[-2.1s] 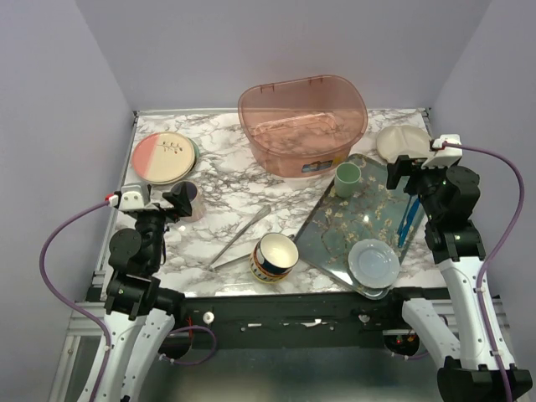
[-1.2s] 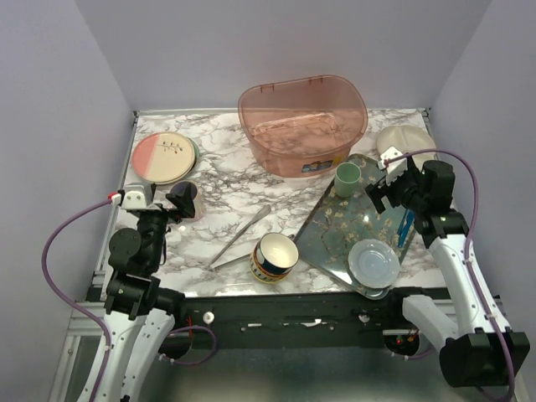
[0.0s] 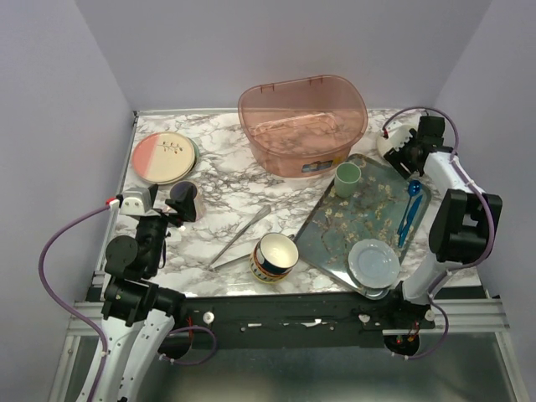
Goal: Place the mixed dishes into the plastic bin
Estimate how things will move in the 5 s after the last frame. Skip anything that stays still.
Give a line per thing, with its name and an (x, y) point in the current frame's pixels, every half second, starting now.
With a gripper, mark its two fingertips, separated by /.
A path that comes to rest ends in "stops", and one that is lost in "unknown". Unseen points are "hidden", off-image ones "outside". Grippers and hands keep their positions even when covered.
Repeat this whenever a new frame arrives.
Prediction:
cream three-section divided plate: (405, 145) (405, 145) (405, 145) (405, 145) (405, 145) (405, 145) (405, 144) (406, 141) (407, 139) (410, 138) (413, 136)
robot's right gripper: (401, 170)/(417, 155) (406, 170)/(418, 157) (405, 174)/(416, 162) (404, 172)/(415, 161) (404, 175)/(412, 165) (405, 174)/(412, 167) (409, 174)/(415, 166) (409, 172)/(415, 164) (408, 173)/(413, 165) (407, 167)/(410, 164) (407, 161)/(409, 158)

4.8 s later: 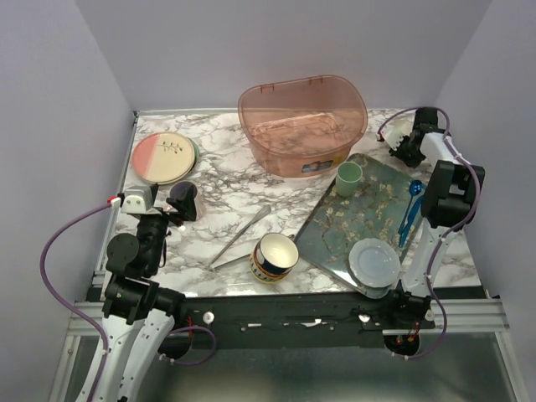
cream three-section divided plate: (411, 137) (415, 136) (416, 137) (416, 143) (396, 155) (374, 168) (365, 173) (354, 178) (357, 174) (359, 163) (358, 160)
robot's left gripper: (159, 183)/(191, 184) (159, 183)/(191, 184) (161, 182)/(193, 184) (173, 180)/(204, 185) (236, 171)/(250, 168) (300, 160)/(315, 145) (313, 175)/(336, 161) (318, 179)/(332, 172) (320, 185)/(334, 179) (326, 176)/(326, 176) (323, 171)/(323, 171)
robot's right gripper: (407, 165)/(409, 162) (408, 162)/(410, 159) (410, 164)/(412, 160) (409, 165)/(411, 161) (402, 177)/(404, 172) (383, 197)/(384, 192) (374, 201)/(375, 196) (364, 206)/(365, 201) (362, 201)/(363, 197) (356, 201)/(356, 197) (352, 203)/(357, 184)

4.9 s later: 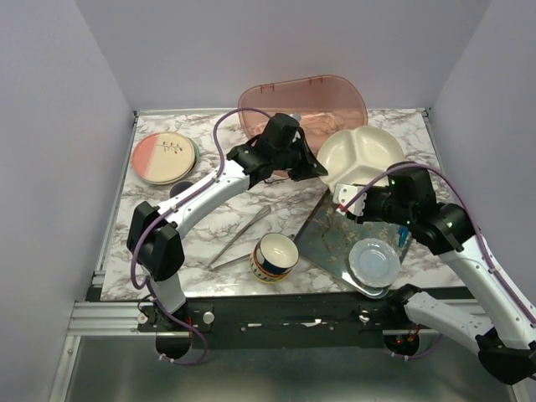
cream three-section divided plate: (361, 160) (344, 159) (329, 148) (322, 129) (320, 110) (317, 102) (310, 113) (311, 123) (316, 128) (317, 132) (317, 132)
robot's left gripper: (325, 172)/(325, 172) (308, 169)/(308, 169) (298, 154)/(298, 154) (288, 138)/(288, 138) (290, 119)/(290, 119) (288, 107)/(288, 107) (282, 123)/(282, 123) (289, 135)/(289, 135) (293, 131)/(304, 122) (288, 107)/(305, 96) (263, 79)/(287, 72)
robot's right gripper: (354, 202)/(356, 190) (352, 196)/(370, 163) (357, 196)/(378, 163) (357, 196)/(379, 166) (349, 200)/(369, 172) (349, 200)/(370, 172) (351, 198)/(372, 171) stops

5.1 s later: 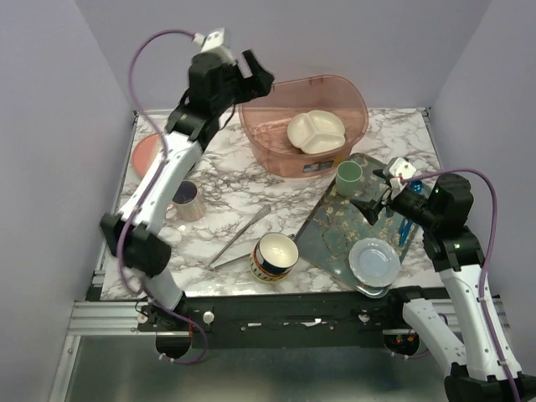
robot's left gripper: (246, 83)/(272, 76) (165, 149)/(190, 140) (145, 173)/(160, 153) (135, 176)/(145, 161) (135, 182)/(143, 171) (138, 176)/(144, 169) (139, 177)/(142, 173) (141, 175)/(141, 175) (142, 172)/(142, 172) (146, 172)/(146, 172) (147, 173)/(147, 173)
robot's right gripper: (351, 199)/(373, 172) (339, 223)/(349, 192) (321, 212)/(327, 183) (322, 217)/(328, 189) (322, 218)/(328, 189) (322, 218)/(329, 189) (322, 218)/(329, 189) (323, 218)/(329, 189) (323, 218)/(330, 189) (316, 223)/(321, 195) (313, 226)/(317, 198)

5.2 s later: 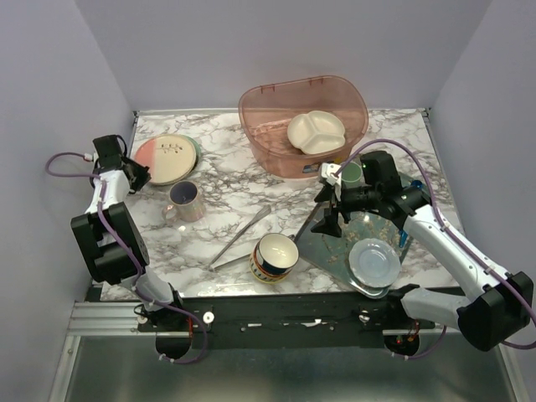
pink and cream plate with twig motif: (164, 158) (164, 158) (164, 157) (165, 157) (166, 157) (167, 157) (170, 156) (177, 156) (186, 156) stops
robot's left gripper: (149, 177)/(149, 177) (148, 183)/(151, 177) (146, 182)/(150, 176) (148, 179)/(148, 179) (148, 175)/(148, 175) (148, 173)/(148, 173) (151, 171)/(151, 171) (161, 170)/(161, 170) (164, 169)/(164, 169) (167, 168)/(167, 168) (172, 172)/(172, 172)
robot's right gripper: (311, 229)/(314, 201) (310, 230)/(313, 202) (309, 231)/(312, 203) (308, 231)/(310, 203) (272, 181)/(272, 151) (220, 174)/(216, 144) (207, 176)/(203, 149) (206, 172)/(201, 145) (208, 182)/(203, 157) (205, 182)/(200, 160) (202, 177)/(198, 164)

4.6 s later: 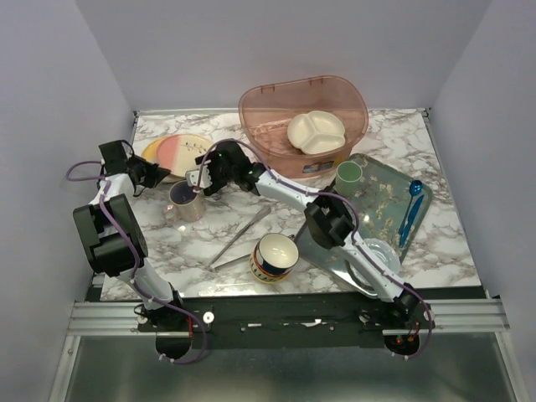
pink and cream plate with twig motif: (188, 155) (188, 153) (188, 152) (191, 151) (189, 143) (191, 133) (218, 119) (278, 113) (305, 115) (320, 112) (324, 114)
robot's left gripper: (169, 170)/(169, 170) (172, 172)/(172, 172) (171, 166)/(171, 166) (156, 163)/(162, 144) (141, 156)/(151, 137) (139, 170)/(151, 149) stops
robot's right gripper: (204, 181)/(199, 160) (202, 175)/(199, 166) (201, 167)/(200, 163) (202, 164)/(201, 161) (201, 157)/(201, 152) (204, 148)/(204, 143) (227, 126)/(227, 121) (288, 130)/(288, 125) (309, 121)/(310, 117) (319, 120)/(319, 116) (321, 124)/(321, 120)

